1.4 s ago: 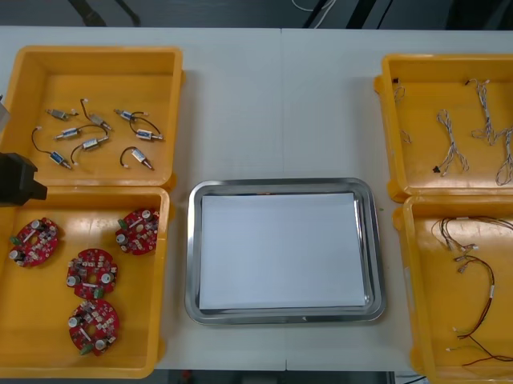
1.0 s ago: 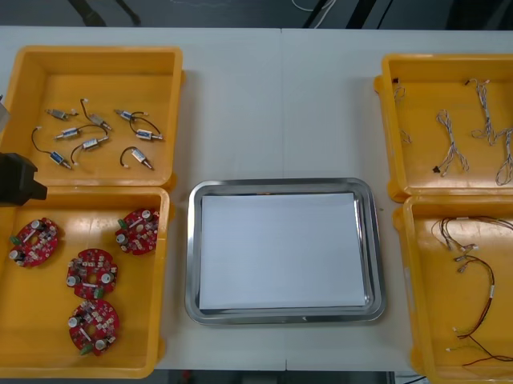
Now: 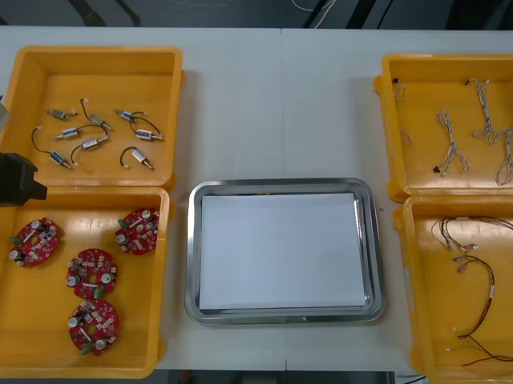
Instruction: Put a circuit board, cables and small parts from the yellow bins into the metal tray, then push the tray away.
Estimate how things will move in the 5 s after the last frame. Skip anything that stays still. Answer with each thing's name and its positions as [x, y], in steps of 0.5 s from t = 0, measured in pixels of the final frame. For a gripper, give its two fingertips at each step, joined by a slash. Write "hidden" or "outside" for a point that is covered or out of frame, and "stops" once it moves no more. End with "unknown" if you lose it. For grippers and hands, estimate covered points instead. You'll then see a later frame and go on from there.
robot's left gripper: [43, 196]/[11, 198] [43, 196]/[11, 198] [43, 196]/[11, 198] [43, 196]/[11, 198] [43, 196]/[11, 198] [43, 196]/[11, 198] [45, 203]/[14, 206] [43, 213]/[12, 216] [55, 225]/[25, 228] [78, 239]/[51, 241] [96, 266]/[70, 267]
robot's right gripper: outside outside outside outside outside outside outside outside [504, 257]/outside [486, 277]/outside [481, 281]/[509, 284]

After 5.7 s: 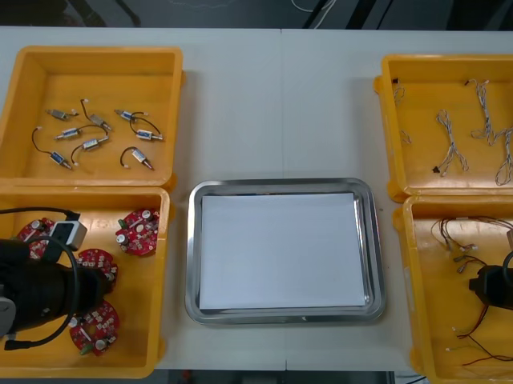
red round circuit board: [92, 274] [92, 274] [92, 274] [92, 274] [92, 273] [92, 272] [90, 267] [87, 245] [85, 223] [111, 210] [163, 205]
red and black wire harness: [483, 294] [480, 294] hidden hidden hidden hidden [469, 232] [459, 231] [449, 231] stops
robot's left gripper: [108, 286]/[82, 286] [111, 291]/[86, 288] [116, 287]/[91, 284] [115, 288]/[90, 285] [102, 293]/[98, 292] [101, 292]/[99, 291] [97, 290]/[95, 290] [74, 263]/[71, 262] [50, 255]/[47, 254] [116, 236]/[113, 235] [165, 228]/[162, 227]
robot's right gripper: [471, 285]/[498, 291] [483, 289]/[484, 289] [509, 285]/[509, 285] outside outside [501, 222]/[502, 221] [462, 219]/[462, 219] [439, 218]/[439, 217] [436, 219]/[437, 219] [439, 216]/[439, 216] [441, 217]/[441, 216]

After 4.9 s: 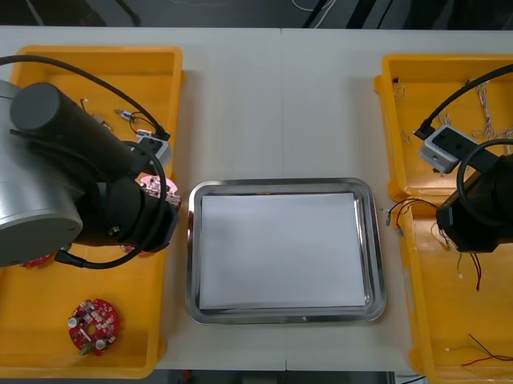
red round circuit board: [154, 203] [198, 212] hidden hidden hidden hidden [234, 274] [234, 274] hidden hidden [234, 274]
red and black wire harness: [446, 229] [446, 230] [448, 231] [449, 231] [449, 231] [449, 230] [449, 230] [449, 230] [447, 233] [434, 239] [376, 254]
robot's left gripper: [156, 228]/[153, 227] [201, 235]/[198, 234] [234, 259]/[231, 258] [243, 279]/[240, 278] [242, 286]/[239, 285] [241, 297]/[238, 297] [242, 299]/[239, 298] [246, 296]/[240, 295] [257, 296]/[230, 292] [254, 279]/[225, 276] [213, 238]/[183, 241]
robot's right gripper: [440, 216]/[441, 216] [441, 217]/[442, 216] [443, 218]/[444, 218] [444, 218]/[444, 217] [444, 217]/[445, 216] [444, 217]/[445, 216] [444, 217]/[445, 216] [444, 217]/[445, 216] [444, 217]/[445, 216] [433, 227]/[433, 226] [366, 244]/[366, 243]

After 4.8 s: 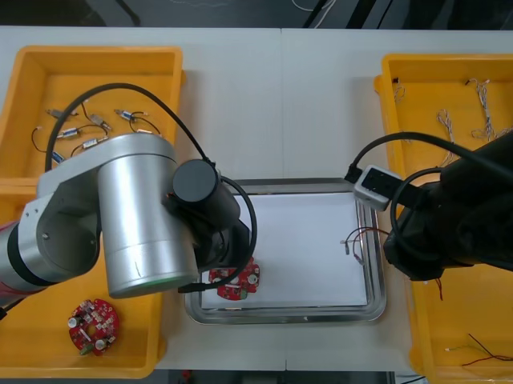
red and black wire harness: [401, 252] [338, 256] [328, 266] [325, 271] stops
robot's left gripper: [237, 252]/[207, 254] [181, 205]/[150, 213] [132, 156]/[104, 171] [85, 147]/[55, 157] [50, 139]/[20, 150] [48, 127]/[20, 138] [44, 131]/[16, 139] [49, 138]/[23, 147] [63, 148]/[39, 157] [69, 157]/[44, 165] [72, 161]/[48, 168]
robot's right gripper: [392, 239]/[393, 238] [330, 245]/[331, 244] [317, 256]/[317, 255] [308, 264]/[308, 263] [310, 280]/[311, 254] [308, 278]/[309, 250] [330, 247]/[336, 219] [367, 196]/[379, 167] [430, 150]/[451, 127] [506, 117]/outside outside

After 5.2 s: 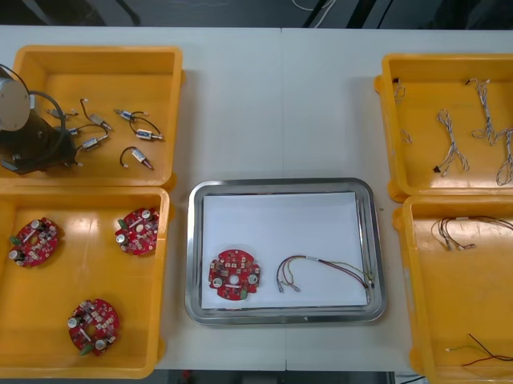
small solenoid with black lead: [54, 154] [56, 153] [56, 153] [53, 155] [41, 148] hidden hidden hidden hidden hidden hidden
bundled white cable: [451, 145] [451, 145] [451, 145] [451, 145] [451, 145] [451, 145] [451, 145] [460, 140] [471, 135] [483, 130] [477, 131]
robot's left gripper: [73, 162]/[49, 169] [65, 162]/[57, 165] [66, 162]/[59, 165] [62, 167]/[54, 170] [50, 159]/[41, 160] [74, 136]/[64, 137] [144, 155]/[135, 156] [204, 203]/[195, 203] [226, 222]/[218, 221] [230, 228]/[222, 227] [238, 228]/[213, 227]
robot's right gripper: outside [498, 107]/outside [467, 120]/[493, 117] [445, 135]/[468, 131] [439, 144]/[462, 141] [438, 144]/[461, 142] [436, 143]/[458, 142] [445, 140]/[445, 140] [451, 129]/[452, 129] [478, 123]/[478, 123] [487, 115]/[488, 115]

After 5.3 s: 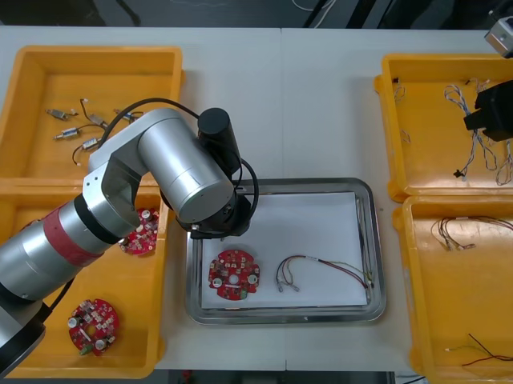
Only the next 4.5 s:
bundled white cable: [473, 131] [419, 156] [365, 181] [345, 194] [327, 208] [323, 212] stops
robot's left gripper: [238, 228]/[213, 227] [217, 203]/[190, 203] [176, 165]/[148, 169] [139, 147]/[112, 156] [134, 143]/[110, 154] [140, 140]/[118, 154] [141, 141]/[121, 156] [149, 150]/[129, 164] [153, 154]/[134, 167] [154, 156]/[134, 169]
robot's right gripper: [467, 126]/[467, 126] [419, 154]/[420, 154] [362, 178]/[362, 177] [342, 188]/[342, 188] [317, 208]/[316, 207] [318, 207]/[318, 207] [318, 214]/[316, 197] [319, 219]/[316, 194] [337, 211]/[335, 183] [360, 190]/[366, 160]

